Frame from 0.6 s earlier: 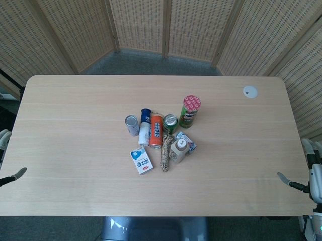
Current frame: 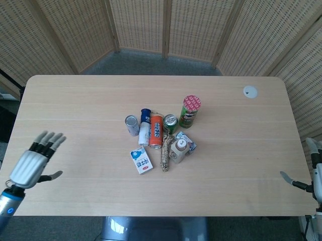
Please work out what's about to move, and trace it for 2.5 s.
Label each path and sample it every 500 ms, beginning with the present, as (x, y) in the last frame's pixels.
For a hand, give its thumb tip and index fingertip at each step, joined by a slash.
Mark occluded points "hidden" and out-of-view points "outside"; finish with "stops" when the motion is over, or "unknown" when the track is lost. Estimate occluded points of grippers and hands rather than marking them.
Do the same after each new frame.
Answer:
white and blue milk carton: (141, 161) (141, 161) (141, 161) (141, 161) (140, 162) (145, 149)
left robot hand: (62, 172)/(65, 137) (114, 177)/(136, 160) (134, 172)/(155, 157) (137, 171)/(156, 157) (137, 170)/(150, 162) (141, 159)/(156, 147)
right robot hand: (280, 172)/(307, 139) (283, 171)/(311, 138) stops

